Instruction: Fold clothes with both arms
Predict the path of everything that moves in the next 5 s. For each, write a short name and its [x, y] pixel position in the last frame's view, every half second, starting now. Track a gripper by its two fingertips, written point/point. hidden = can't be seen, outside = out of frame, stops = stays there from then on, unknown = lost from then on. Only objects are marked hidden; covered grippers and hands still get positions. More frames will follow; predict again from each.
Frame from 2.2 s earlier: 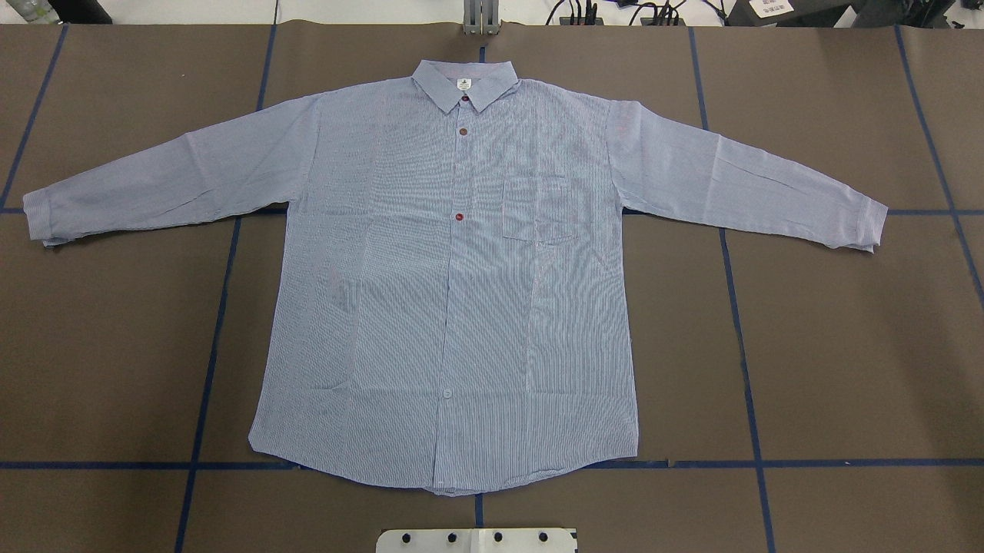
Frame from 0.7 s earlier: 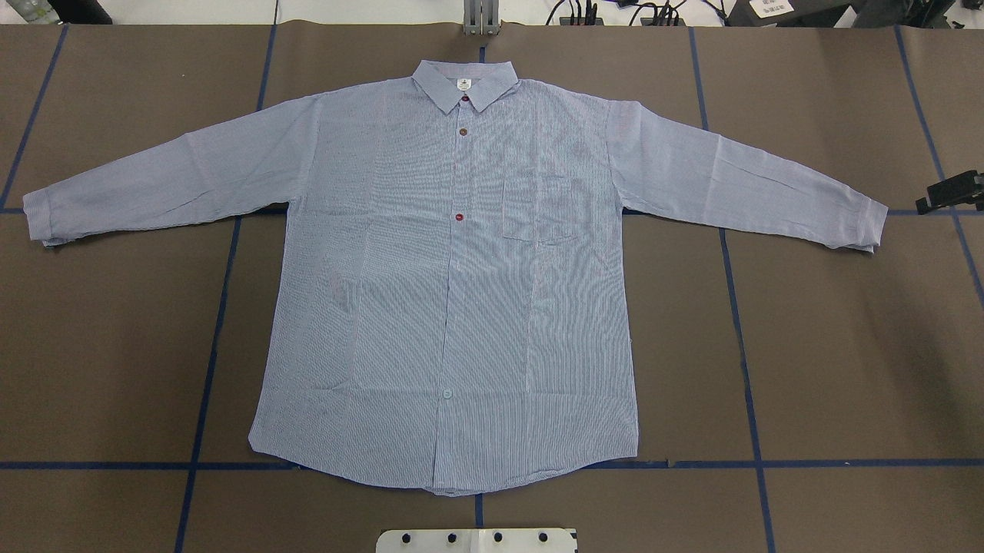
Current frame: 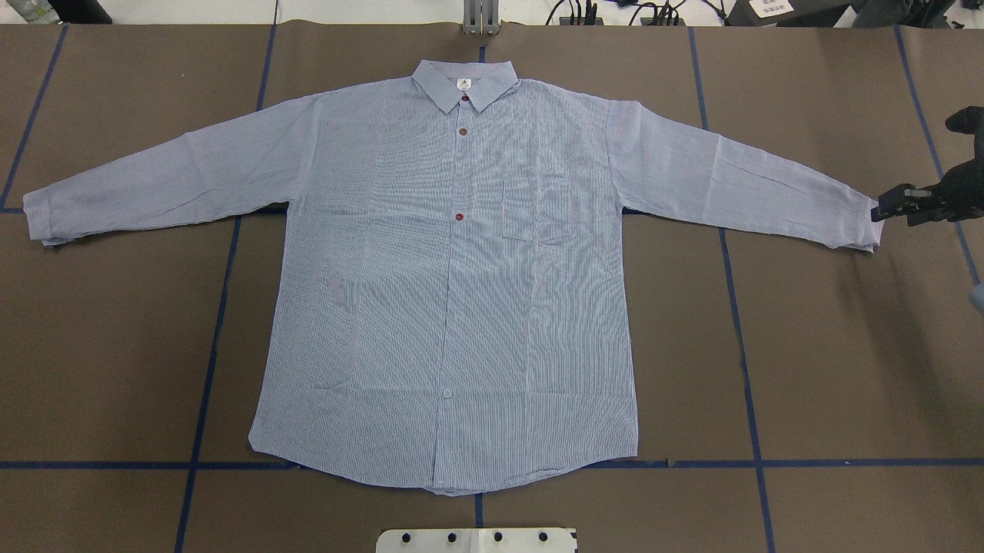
blue striped shirt: [454, 266] [454, 266] [454, 266] [454, 266] [454, 266] [452, 266] [447, 266] [438, 267] [429, 269] stops
robot's right gripper: [873, 217]/[908, 221] [867, 230]/[900, 233] [862, 240]/[893, 243] [858, 245]/[890, 247] [857, 247]/[880, 249] [849, 238]/[850, 238] [770, 180]/[772, 180] [629, 150]/[630, 151] [493, 149]/[495, 149] [436, 166]/[437, 166] [407, 181]/[408, 181]

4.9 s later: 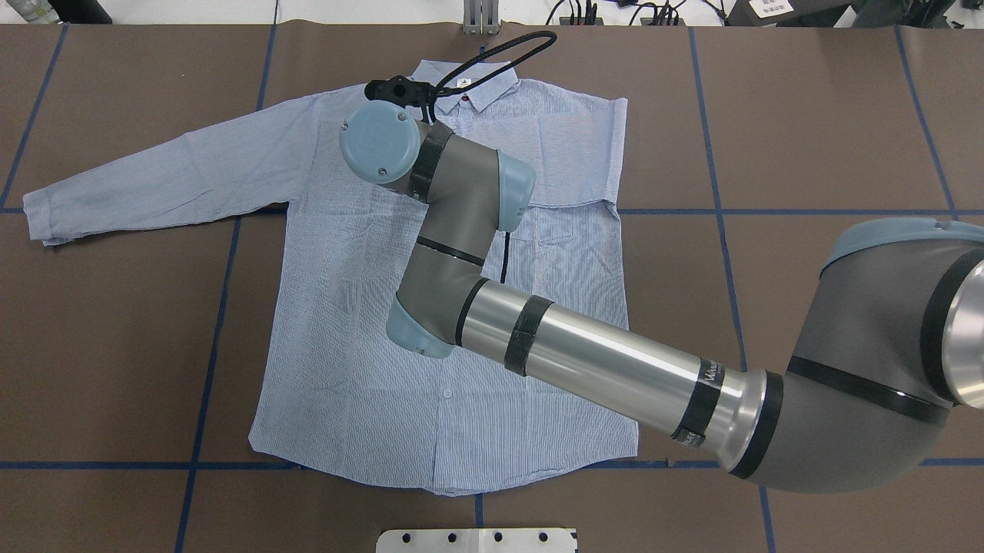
robot's right gripper: [413, 177]/[414, 177] [390, 185]/[391, 185] [360, 188]/[383, 188] [327, 179]/[385, 179] [369, 158]/[424, 161] [396, 169]/[448, 175] [388, 187]/[437, 195] [341, 177]/[393, 186] [309, 176]/[363, 185] [276, 192]/[333, 200] [322, 137]/[382, 141]

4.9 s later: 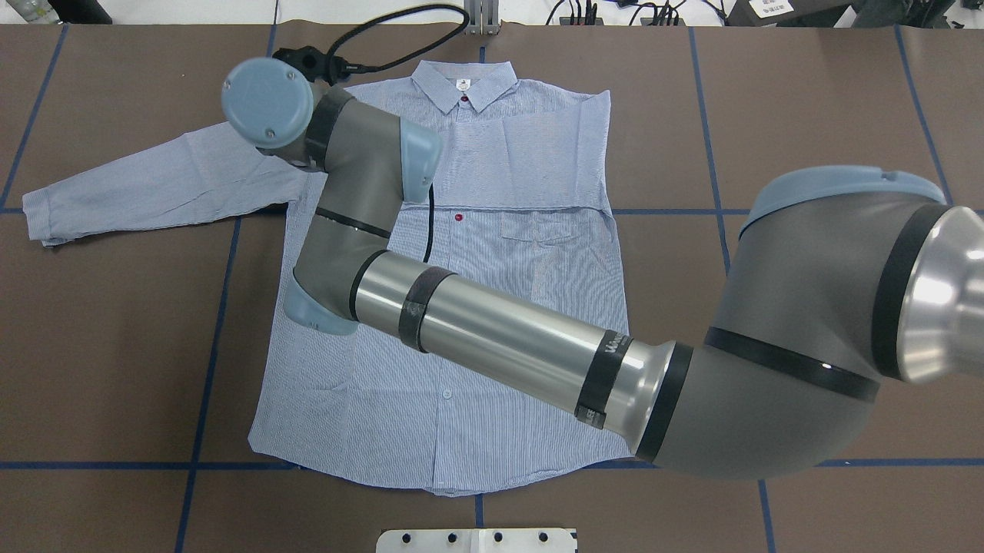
blue striped shirt: [420, 273] [420, 273] [420, 273] [420, 273] [420, 273] [420, 273] [421, 273] [421, 273] [429, 275] [436, 277] [445, 281]
robot's left gripper: outside outside outside outside/[15, 182] [7, 201]/[52, 203] [20, 216]/[60, 218] [42, 224]/[66, 224] [74, 221]/[76, 221] [124, 165]/[126, 165] [243, 100]/[245, 99] [389, 131]/[391, 130]
robot's right gripper: [301, 154]/[361, 160] [413, 89]/[474, 86] [607, 43]/[667, 30] [792, 50]/[847, 32] [827, 65]/[881, 47] [827, 63]/[881, 45] [827, 62]/[880, 44] [826, 61]/[881, 42] [829, 64]/[883, 46] [830, 66]/[884, 49] [834, 72]/[888, 55]

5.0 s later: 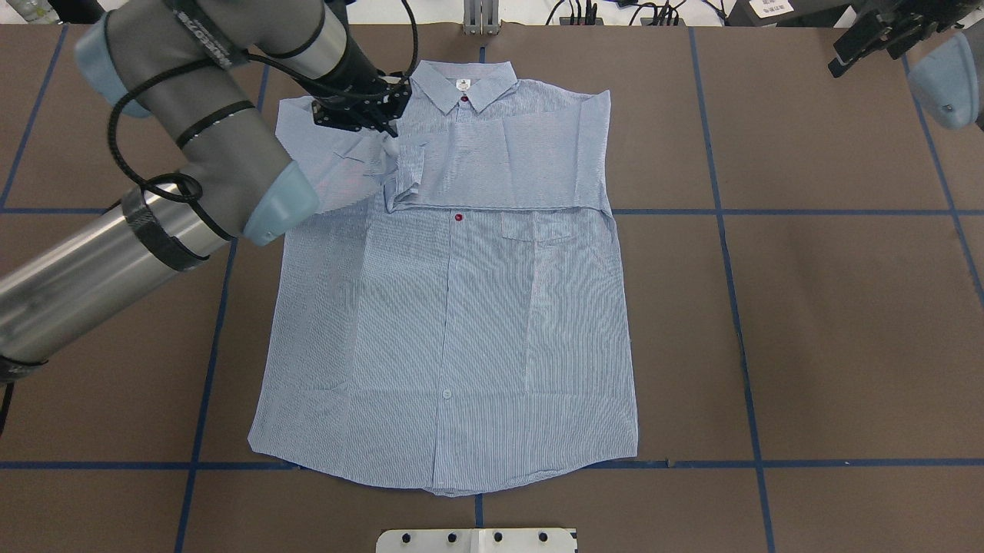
robot's left gripper: [393, 132]/[395, 132] [470, 151]/[472, 150] [505, 206]/[507, 206] [533, 248]/[539, 247] [542, 274]/[593, 264] [508, 285]/[568, 276] [395, 278]/[456, 281] [295, 291]/[356, 303] [258, 329]/[316, 333] [252, 399]/[309, 400] [246, 421]/[301, 421]
robot's right gripper: [834, 72]/[888, 55] [834, 74]/[888, 57] [836, 77]/[890, 61] [836, 77]/[890, 61] [831, 77]/[886, 62] [782, 124]/[843, 119] [737, 216]/[803, 216] [713, 308]/[779, 312] [699, 380]/[768, 388] [674, 427]/[742, 437] [669, 438]/[737, 448]

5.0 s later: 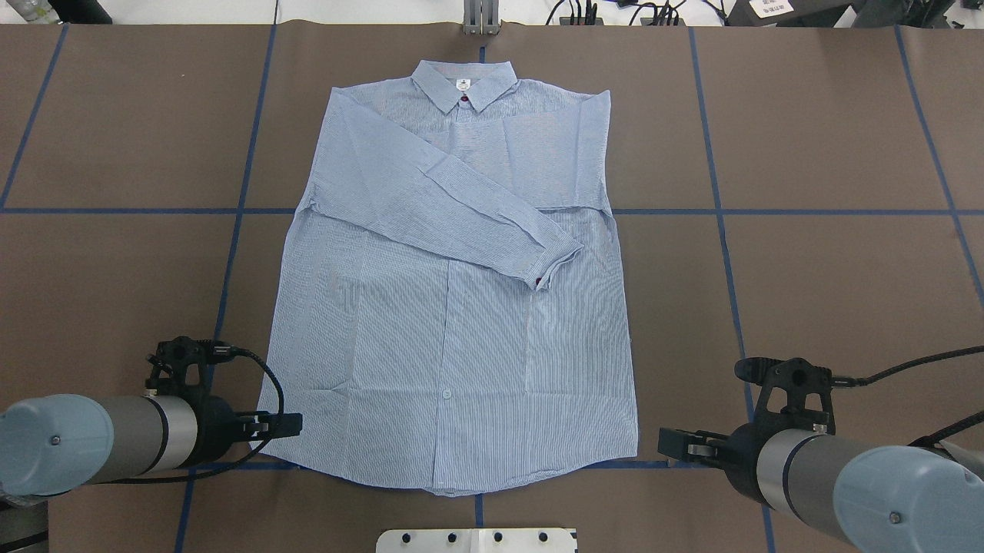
robot's left gripper: [246, 421]/[301, 421] [248, 425]/[294, 425] [251, 426]/[285, 426] [250, 427]/[281, 426] [252, 431]/[279, 431] [267, 436]/[268, 436] [270, 437]/[271, 437] stops
robot's right gripper: [669, 438]/[737, 448] [668, 437]/[737, 447] [669, 436]/[737, 446] [669, 435]/[737, 446] [670, 435]/[738, 446] [675, 440]/[743, 450] [669, 439]/[731, 450] [636, 427]/[678, 437] [631, 424]/[662, 431] [620, 440]/[645, 445] [617, 447]/[638, 451]

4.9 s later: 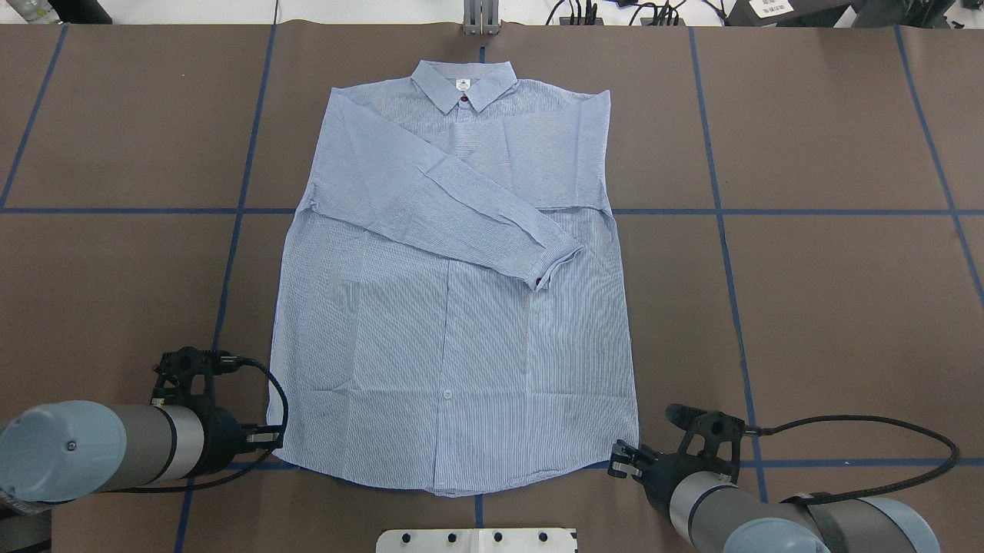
blue striped shirt: [452, 286] [452, 286] [453, 286] [455, 287] [458, 323] [462, 346] [466, 330] [468, 277] [465, 254] [463, 247] [461, 243]
robot's left gripper: [277, 434]/[277, 434] [277, 434]/[277, 434] [277, 434]/[278, 434] [282, 436]/[282, 436] [286, 473]/[287, 473] [284, 519]/[285, 519] [301, 440]/[302, 440] [292, 273]/[293, 273] [278, 188]/[278, 188] [299, 170]/[300, 170] [307, 161]/[307, 161]
robot's right gripper: [618, 446]/[640, 451] [618, 449]/[631, 452] [620, 449]/[624, 450] [622, 445]/[623, 445] [642, 466]/[642, 467] [689, 491]/[690, 491] [678, 385]/[679, 385] [667, 261]/[667, 261] [650, 198]/[651, 198] [619, 170]/[620, 170] [610, 141]/[610, 141]

